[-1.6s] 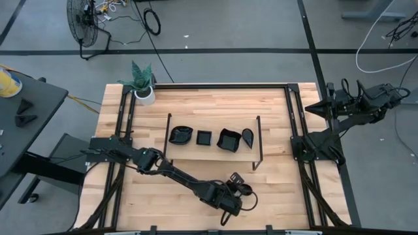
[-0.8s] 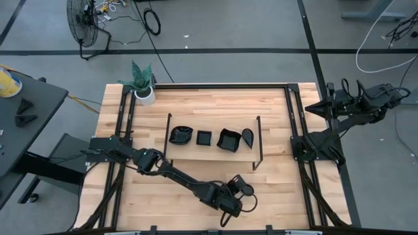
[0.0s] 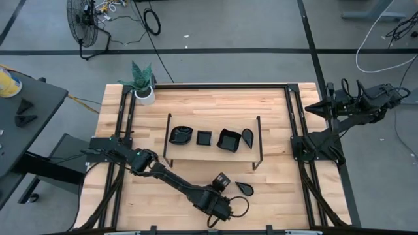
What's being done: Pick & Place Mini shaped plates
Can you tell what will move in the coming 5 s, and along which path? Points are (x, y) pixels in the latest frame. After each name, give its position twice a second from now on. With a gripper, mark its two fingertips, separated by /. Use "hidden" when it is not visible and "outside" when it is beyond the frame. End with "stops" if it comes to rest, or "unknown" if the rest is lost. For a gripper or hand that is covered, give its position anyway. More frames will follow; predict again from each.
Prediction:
robot's left gripper: (222, 185)/(218, 189) (215, 197)/(214, 198) (220, 180)/(220, 180) (218, 135)/(218, 135) (186, 128)/(186, 128) (162, 127)/(162, 127) (143, 128)/(143, 128) (137, 124)/(136, 125) stops

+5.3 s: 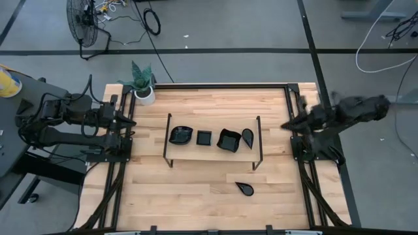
robot's right gripper: (283, 126)/(283, 124) (260, 147)/(259, 146) (251, 166)/(249, 161) (257, 195)/(252, 185) (249, 204)/(250, 195) (238, 201)/(241, 191) (238, 197)/(241, 186) (237, 196)/(239, 189) (236, 194)/(239, 187) (238, 192)/(238, 190) (238, 192)/(238, 192)

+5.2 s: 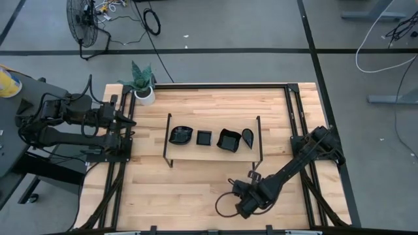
black teardrop-shaped mini plate: hidden hidden hidden hidden hidden hidden (234, 195) (244, 165) (252, 148) (251, 141) (250, 140)
robot's right gripper: (240, 194)/(240, 194) (240, 198)/(241, 195) (237, 197)/(241, 188) (237, 194)/(239, 189) (237, 191)/(237, 191) (235, 195)/(235, 195) (231, 205)/(231, 205) (238, 178)/(238, 178) (255, 152)/(255, 152) (256, 148)/(256, 148) (255, 147)/(255, 147)

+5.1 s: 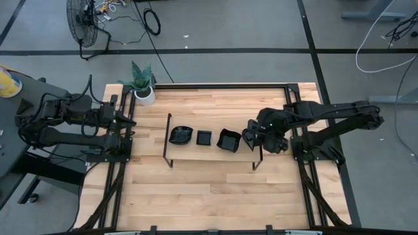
robot's right gripper: (254, 146)/(254, 146) (253, 143)/(253, 143) (253, 143)/(252, 142) (251, 147)/(248, 144) (251, 134)/(251, 134) (261, 130)/(261, 130) (265, 136)/(265, 136) (268, 135)/(268, 135) (266, 136)/(266, 135) (264, 135)/(264, 135) (263, 137)/(263, 137)

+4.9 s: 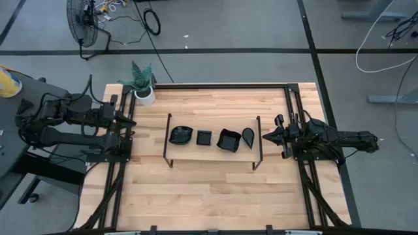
robot's left gripper: (137, 124)/(137, 126) (137, 124)/(137, 126) (137, 124)/(137, 126) (137, 124)/(137, 126) (137, 124)/(137, 126) (145, 127)/(145, 128) (149, 133)/(149, 135) (155, 136)/(154, 138) (160, 139)/(160, 140) stops

